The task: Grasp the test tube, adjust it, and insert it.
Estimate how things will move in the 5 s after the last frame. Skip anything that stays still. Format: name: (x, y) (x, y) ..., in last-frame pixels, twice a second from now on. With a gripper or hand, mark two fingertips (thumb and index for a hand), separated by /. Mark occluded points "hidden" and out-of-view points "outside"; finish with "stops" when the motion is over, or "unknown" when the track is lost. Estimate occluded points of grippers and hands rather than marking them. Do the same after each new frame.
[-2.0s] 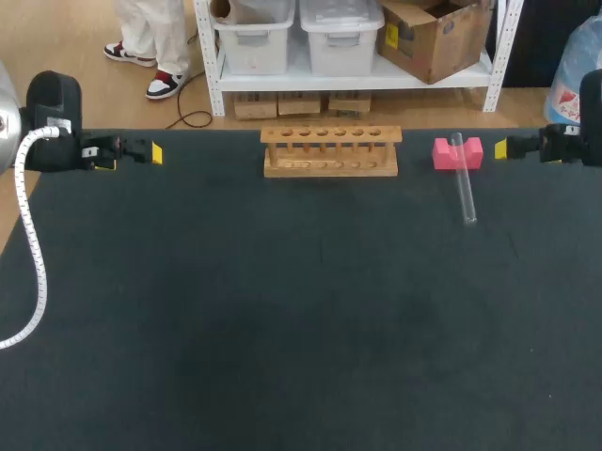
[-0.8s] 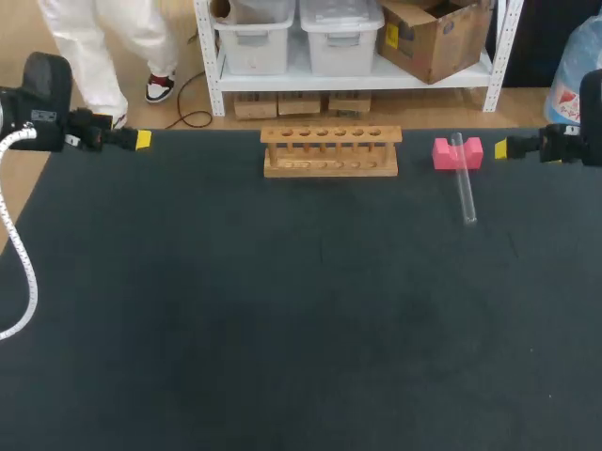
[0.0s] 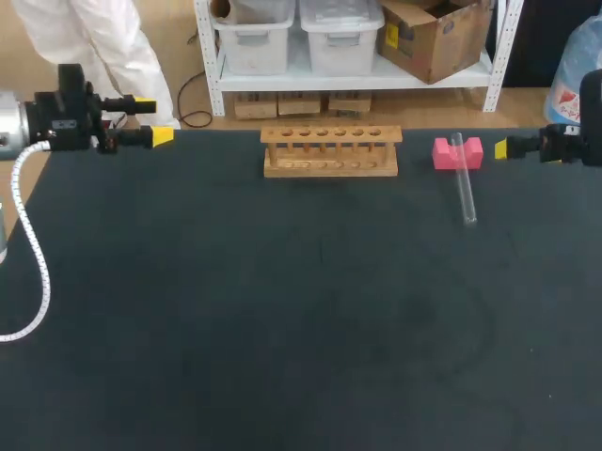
robot's left gripper: (152, 107)/(167, 132) (178, 112)/(189, 136) (183, 111)/(195, 135) stops
robot's right gripper: (500, 154)/(543, 157) (500, 154)/(543, 157) (500, 154)/(543, 157) (500, 154)/(543, 157) (504, 148)/(548, 149) (486, 148)/(534, 146) (469, 150)/(521, 150) (452, 160)/(505, 158) (444, 169)/(497, 167) (443, 177)/(494, 176) (445, 180)/(491, 178)

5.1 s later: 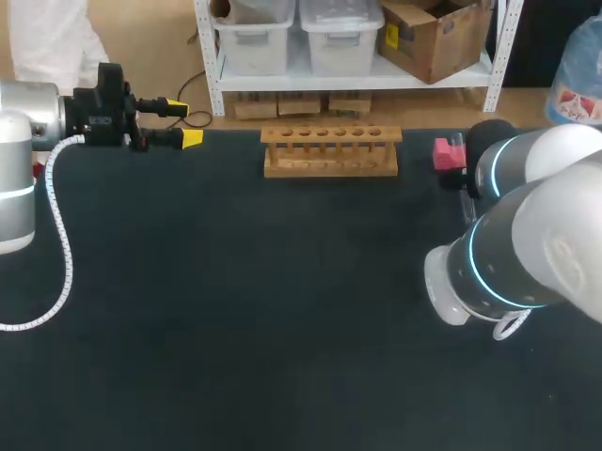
clear glass test tube: (463, 179) (463, 179) (465, 179) (468, 174) (456, 155) (426, 141) (388, 141) (366, 149) stops
robot's right gripper: (449, 180)/(487, 178) (455, 178)/(479, 176) (460, 177)/(472, 176) (463, 172)/(474, 172) (454, 153)/(466, 153) (426, 135)/(438, 136) (385, 136)/(397, 136) (358, 148)/(369, 149) stops

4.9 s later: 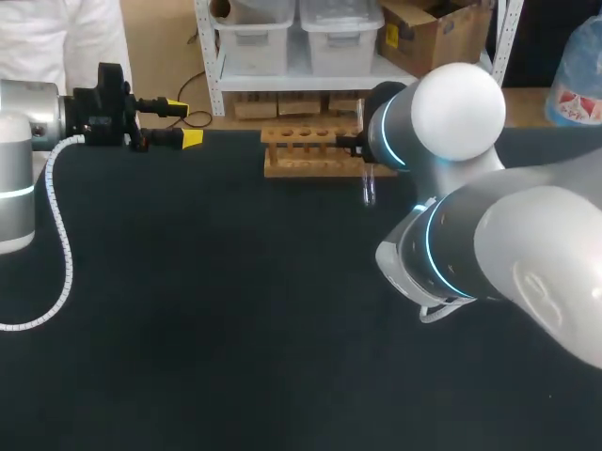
clear glass test tube: (365, 152) (365, 154) (365, 154) (366, 147) (368, 140) (383, 120) (392, 111) stops
hand on the left: outside outside outside outside outside (76, 17)/(71, 25) (127, 48)/(124, 60) (200, 69)/(198, 82) (348, 67)/(337, 125) (336, 54)/(325, 108) (280, 40)/(271, 76)
hand on the right: outside outside outside outside outside outside (171, 9)/(179, 13) (222, 24)/(233, 26) outside outside outside
robot's right gripper: (361, 151)/(372, 152) (360, 154)/(371, 155) (360, 155)/(371, 156) (360, 157)/(370, 158) (363, 145)/(373, 146) (379, 119)/(391, 120) (387, 111)/(399, 112) stops

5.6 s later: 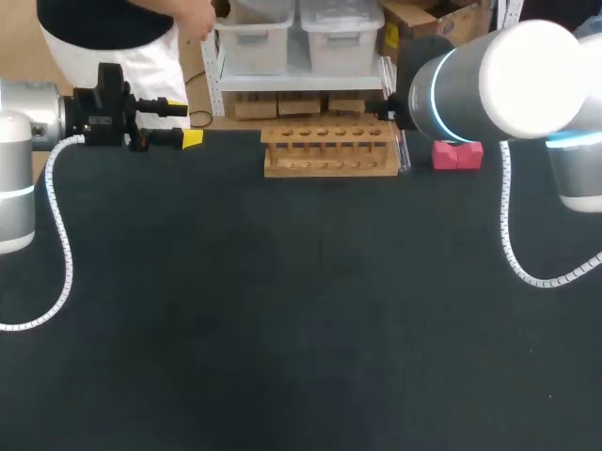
clear glass test tube: (395, 115) (380, 129) (367, 142) (363, 146) (363, 147) (361, 151) (361, 153) (361, 153) (365, 147) (377, 134) (387, 122)
robot's right gripper: (388, 113)/(400, 113) (372, 129)/(384, 129) (360, 140)/(372, 140) (356, 145)/(367, 145) (355, 146)/(366, 146) (355, 149)/(365, 149) (354, 153)/(365, 154) (354, 156)/(364, 156) (356, 150)/(366, 150) (370, 136)/(381, 136) (383, 124)/(395, 124)

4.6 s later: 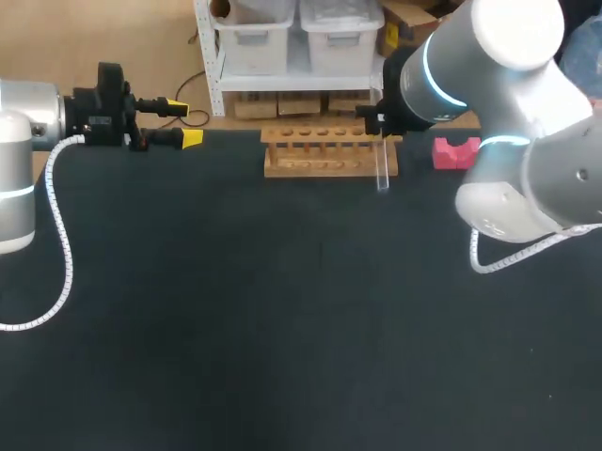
clear glass test tube: (379, 132) (389, 119) (393, 120) (391, 115) (372, 86) (370, 72) (370, 70) (366, 72) (366, 62) (368, 56) (369, 62)
robot's right gripper: (373, 133)/(384, 134) (383, 121)/(395, 122) (390, 122)/(401, 123) (388, 120)/(400, 120) (364, 85)/(377, 85) (360, 72)/(373, 72) (364, 61)/(377, 61) (358, 61)/(371, 61) (361, 49)/(374, 51) (363, 47)/(376, 47) (364, 55)/(377, 55)

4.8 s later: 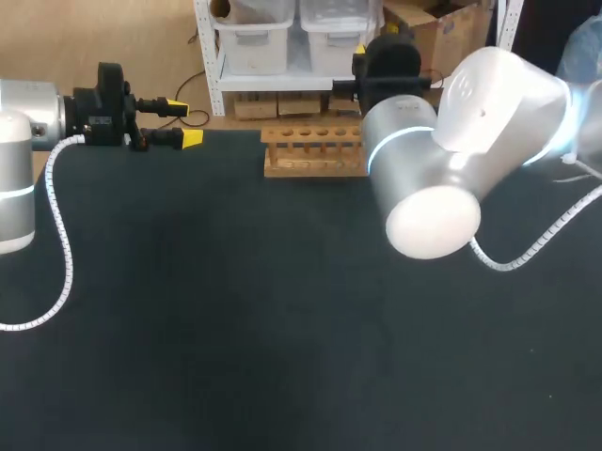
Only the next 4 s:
clear glass test tube: (370, 57) (368, 67) (367, 72) (365, 77) (364, 82) (363, 90) (362, 98) (362, 103) (362, 106)
robot's right gripper: (365, 51)/(378, 50) (363, 63)/(375, 63) (364, 70)/(376, 70) (361, 73)/(372, 73) (361, 79)/(373, 79) (358, 89)/(370, 89) (356, 100)/(367, 100) (356, 109)/(367, 110) (354, 111)/(367, 112)

